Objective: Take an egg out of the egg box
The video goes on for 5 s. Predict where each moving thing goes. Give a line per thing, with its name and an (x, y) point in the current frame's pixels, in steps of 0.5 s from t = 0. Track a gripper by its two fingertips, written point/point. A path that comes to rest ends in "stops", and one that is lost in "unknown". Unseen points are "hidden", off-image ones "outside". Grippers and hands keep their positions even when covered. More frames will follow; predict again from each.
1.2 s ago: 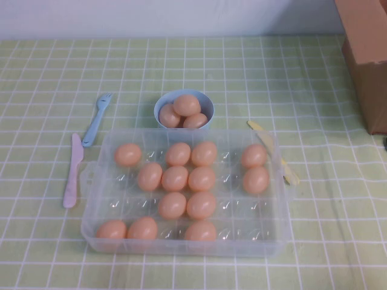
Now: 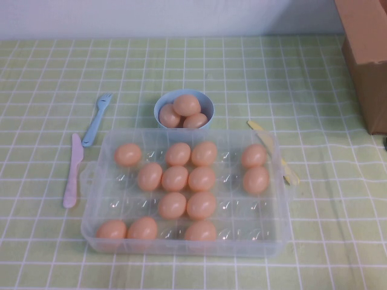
robot's left gripper: outside outside outside (28, 189)/(28, 189) (95, 194)/(95, 194) (143, 210)/(143, 210) (136, 210)/(162, 221) (132, 211)/(157, 224) (132, 220)/(156, 232) (133, 223)/(157, 235) (136, 225)/(153, 233)

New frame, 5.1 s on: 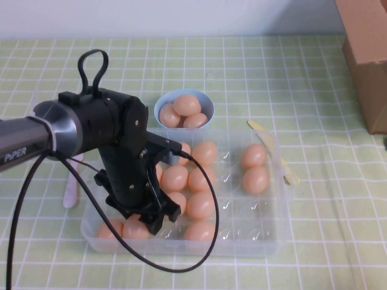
brown egg: (137, 228) (149, 158) (158, 99) (158, 98) (163, 102) (171, 99) stops
brown egg: (187, 105) (187, 105) (187, 105) (187, 105) (196, 103) (201, 103) stops
robot's left gripper: (137, 221)/(154, 230) (153, 122)/(172, 130) (159, 85)/(175, 93) (156, 84)/(171, 90) (164, 91)/(179, 97) (163, 89)/(182, 97) (159, 70)/(180, 78) (113, 70)/(113, 70) (30, 140)/(30, 141) (6, 194)/(6, 194) outside

